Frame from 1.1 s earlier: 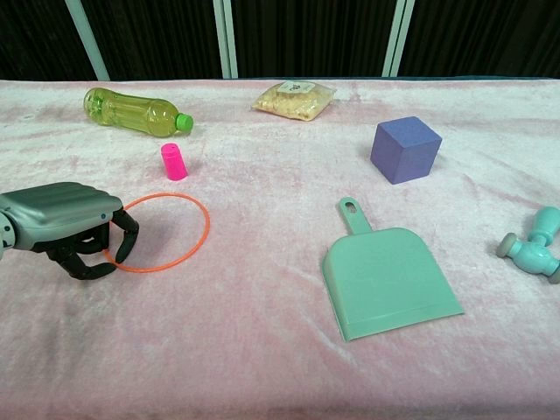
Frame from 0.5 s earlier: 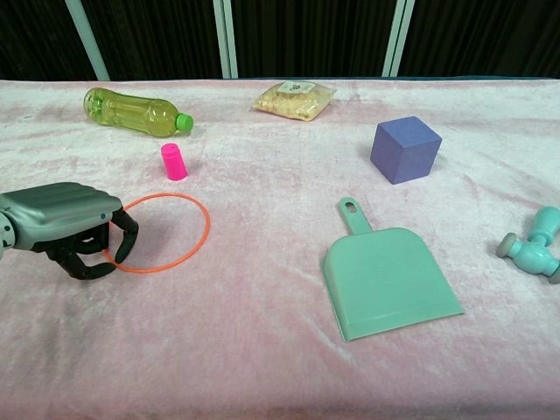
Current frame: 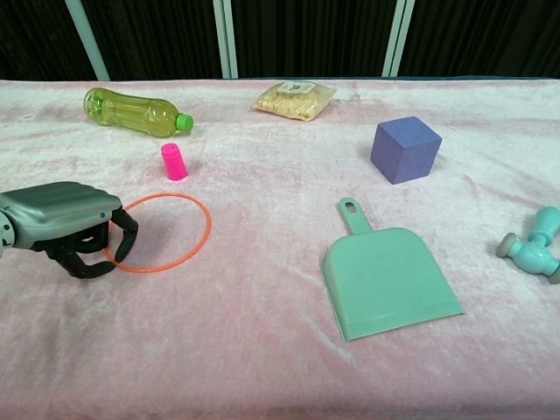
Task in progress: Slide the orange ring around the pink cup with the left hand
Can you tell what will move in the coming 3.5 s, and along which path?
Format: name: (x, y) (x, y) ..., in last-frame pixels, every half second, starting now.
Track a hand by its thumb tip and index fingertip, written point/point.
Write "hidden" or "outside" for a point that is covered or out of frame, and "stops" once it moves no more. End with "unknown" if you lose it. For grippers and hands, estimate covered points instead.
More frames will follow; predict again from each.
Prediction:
orange ring: (157, 233) (155, 232) (161, 204) (175, 150) (172, 136) (177, 162) (179, 170) (179, 170)
robot hand: (114, 265)/(117, 260) (112, 264)/(116, 259) (118, 239)/(121, 233) (136, 184)/(140, 178) (143, 164)/(145, 159) (148, 193)/(158, 179) (120, 182)/(144, 149) (82, 147)/(111, 101)

